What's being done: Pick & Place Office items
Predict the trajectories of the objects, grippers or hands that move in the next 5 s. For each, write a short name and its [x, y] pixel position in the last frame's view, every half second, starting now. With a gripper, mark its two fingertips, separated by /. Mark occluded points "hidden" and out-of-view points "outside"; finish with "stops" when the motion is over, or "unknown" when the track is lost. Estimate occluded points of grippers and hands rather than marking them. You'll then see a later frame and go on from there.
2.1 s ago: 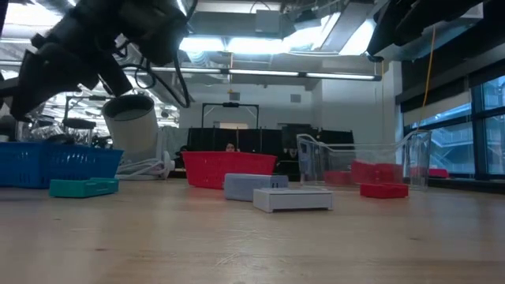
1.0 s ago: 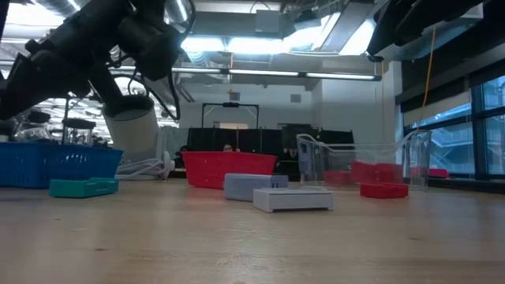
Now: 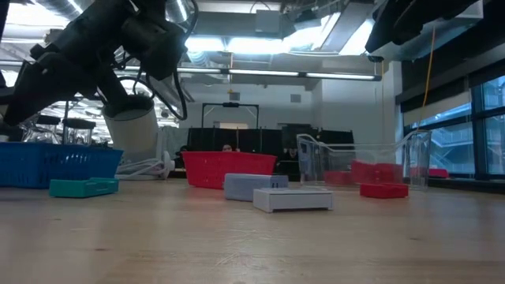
black-lidded jar with white contents: [2, 113] [8, 117] [15, 121] [22, 125] [28, 127] [40, 130] [45, 131] stops
robot's left gripper: [7, 116]/[7, 123] [8, 116]/[8, 124] [15, 117]/[16, 127] [22, 119]/[23, 129] [21, 120]/[23, 130] [26, 123]/[26, 133] [68, 99]/[75, 106] [208, 79]/[226, 63] [252, 78]/[249, 69] [232, 4]/outside outside
robot's right gripper: [394, 32]/[366, 51] [394, 32]/[366, 51] [394, 32]/[366, 51] [394, 32]/[366, 51] [394, 32]/[367, 51] [387, 34]/[364, 52] [385, 33]/[363, 51] [403, 22]/[376, 53] [403, 19]/[379, 54] [406, 121]/[375, 124] [408, 185]/[366, 174]

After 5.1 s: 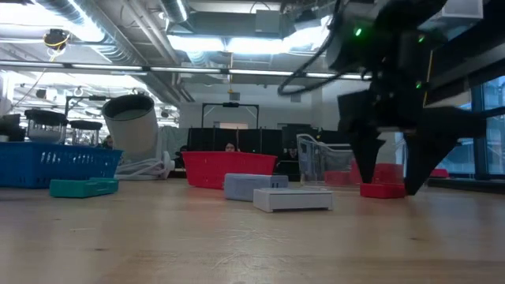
flat red box: [384, 190] [385, 190] [365, 188] [330, 186] [324, 188] [324, 188] [324, 188] [290, 168] [249, 143] [233, 144] [234, 159]
robot's right gripper: [405, 194]/[365, 182] [395, 199]/[365, 193] [380, 192]/[365, 188] [290, 113]/[286, 113] [317, 146]/[299, 149] [320, 196]/[301, 191] [314, 195]/[304, 193] [289, 147]/[282, 145] [223, 94]/[227, 96] [216, 139]/[222, 141] [216, 141]/[224, 144]

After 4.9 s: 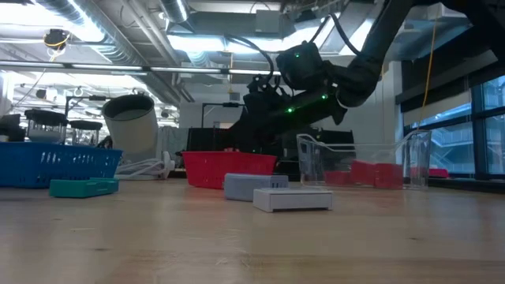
flat teal box: [84, 188] [84, 188] [84, 188] [84, 188] [86, 188] [93, 188] [93, 188] [91, 188] [112, 173] [140, 155] [204, 132]
robot's left gripper: outside outside [129, 57]/[148, 45] [94, 123]/[112, 130] [88, 145]/[108, 156] [72, 172]/[95, 182] [92, 166]/[119, 171] [75, 201]/[104, 206] [80, 196]/[97, 201] [135, 161]/[148, 162] [208, 126]/[220, 128]
robot's right gripper: [216, 141]/[223, 144] [221, 112]/[231, 122] [274, 39]/[277, 57] [296, 5]/[292, 29] outside/[295, 25] stops

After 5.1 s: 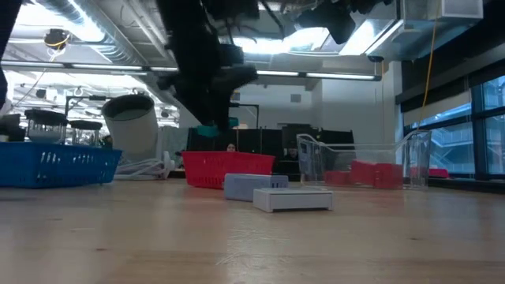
gray-blue box: [256, 187] [256, 187] [256, 187] [256, 187] [256, 187] [256, 187] [256, 187] [256, 187] [256, 187] [260, 173] [280, 109]
robot's left gripper: [212, 129]/[224, 131] [227, 158]/[238, 158] [225, 168]/[238, 167] [227, 163]/[245, 160] [226, 75]/[241, 63] [202, 3]/outside outside outside stops
robot's right gripper: outside/[300, 24] outside/[304, 25] outside/[304, 25] outside/[304, 25] outside/[298, 23] [267, 57]/[259, 87] [243, 108]/[263, 128] [237, 162]/[262, 173] [236, 190]/[260, 193] [242, 191]/[256, 192] [237, 130]/[249, 138]

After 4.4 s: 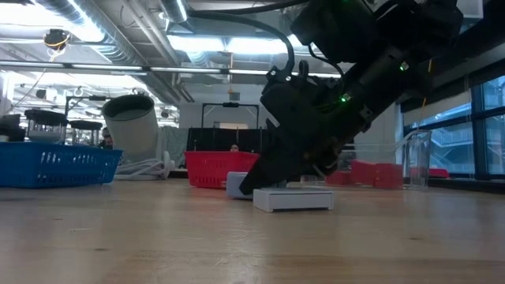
gray-blue box: [256, 185] [276, 122] [305, 71] [338, 85] [344, 120] [346, 140] [349, 153] [342, 161] [339, 164] stops
robot's left gripper: outside outside outside outside outside [203, 9]/outside [206, 13]/outside [206, 13]/outside [208, 19]/outside [260, 89]/[270, 75] [289, 168]/[298, 170]
robot's right gripper: [242, 191]/[256, 192] [237, 158]/[250, 164] [297, 70]/[303, 76] [335, 89]/[342, 89] [338, 127]/[347, 126] [335, 141]/[345, 143] [342, 157]/[352, 158] [338, 158]/[351, 161] [328, 127]/[343, 133] [326, 75]/[335, 90] [331, 70]/[337, 88]

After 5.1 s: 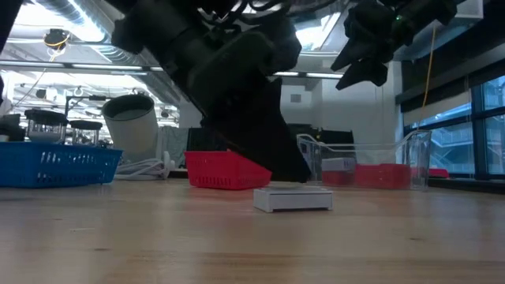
flat white box: [293, 200] [291, 196] [290, 192] [276, 182] [255, 167] [233, 153] hidden hidden hidden hidden hidden
robot's left gripper: [296, 176]/[305, 176] [291, 205]/[305, 210] [290, 207]/[299, 212] [295, 89]/[305, 79] [236, 97]/[247, 95] [231, 152]/[243, 154] [232, 168]/[244, 171] [232, 169]/[246, 171] [235, 149]/[247, 151] [222, 85]/[232, 84] [152, 2]/outside
robot's right gripper: [331, 69]/[337, 87] [331, 69]/[336, 87] [331, 69]/[336, 87] [334, 56]/[338, 76] [353, 19]/[352, 44] [361, 20]/[358, 46] [360, 20]/[358, 46] [360, 20]/[358, 46] [361, 21]/[358, 46] [361, 21]/[358, 45] [369, 14]/[365, 34]

